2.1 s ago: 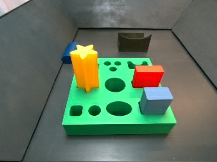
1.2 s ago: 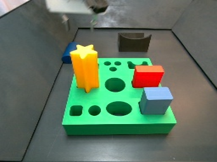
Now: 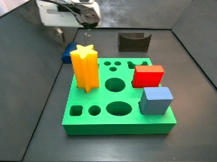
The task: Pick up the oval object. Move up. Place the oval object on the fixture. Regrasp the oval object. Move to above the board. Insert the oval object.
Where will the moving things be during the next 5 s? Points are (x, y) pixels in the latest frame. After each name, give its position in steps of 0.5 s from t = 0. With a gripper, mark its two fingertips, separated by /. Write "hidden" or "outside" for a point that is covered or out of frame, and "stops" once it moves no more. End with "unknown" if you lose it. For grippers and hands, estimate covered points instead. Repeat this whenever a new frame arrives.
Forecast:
dark blue oval peg: (71, 53) (73, 53) (75, 53) (76, 53) (75, 52) (75, 48) (73, 38) (72, 28) (71, 17) (69, 6) (82, 12)
gripper: (87, 44)/(66, 44) (91, 52)/(71, 51) (91, 52)/(71, 52) (85, 52)/(76, 51) (84, 51)/(76, 50) (84, 47)/(75, 47) (83, 38)/(74, 38) (83, 27)/(73, 27) (81, 16)/(70, 16) (81, 6)/(70, 6) (92, 12)/(81, 12)

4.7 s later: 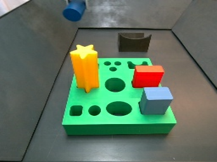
dark blue oval peg: (75, 9) (87, 13) (98, 16) (111, 7) (121, 1) (129, 0) (131, 9) (133, 21) (134, 31) (134, 36) (133, 37)
gripper: (85, 9)/(74, 9) (96, 13)/(86, 14) (107, 16)/(96, 17) (118, 10)/(107, 11) (125, 3)/(115, 3) (135, 2)/(125, 2) (140, 5)/(130, 5) (138, 25)/(129, 25) (137, 40)/(129, 39) (141, 42)/(125, 41) (145, 32)/(125, 32)

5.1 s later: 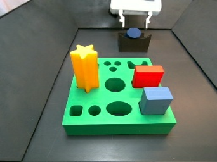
gripper: (146, 29)/(126, 28) (149, 16)/(127, 15) (154, 2)/outside (155, 2)/outside (154, 2)/outside outside outside outside (147, 8)/(125, 7) (144, 23)/(124, 23) (143, 35)/(123, 35)

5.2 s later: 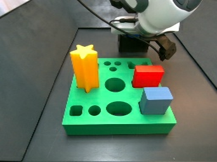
dark blue oval peg: (133, 37) (132, 35) (131, 23) (130, 8) (127, 0) hidden hidden hidden hidden (105, 0) (110, 10)
gripper: (143, 36)/(124, 36) (138, 36)/(129, 36) (137, 25)/(127, 24) (136, 10)/(126, 9) outside outside outside outside outside outside outside

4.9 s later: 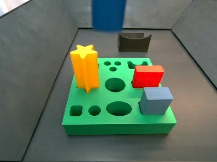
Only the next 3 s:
dark blue oval peg: (109, 3) (116, 40) (115, 64) (112, 79) (117, 90) (114, 93) (110, 95)
green board with holes: (118, 94) (118, 94) (118, 94) (118, 94) (118, 94) (115, 92) (111, 90)
yellow star peg: (86, 69) (86, 69) (86, 69) (86, 69) (86, 69) (83, 67) (81, 65)
red rectangular block: (148, 77) (148, 77) (148, 77) (148, 77) (148, 77) (145, 76) (142, 75)
light blue square block: (156, 100) (156, 100) (156, 100) (156, 100) (156, 100) (151, 100) (146, 99)
gripper: outside (129, 42)/(106, 40) (127, 62)/(105, 61) (123, 77)/(103, 77) (128, 88)/(108, 87) (134, 87)/(115, 87) (122, 93)/(105, 93)

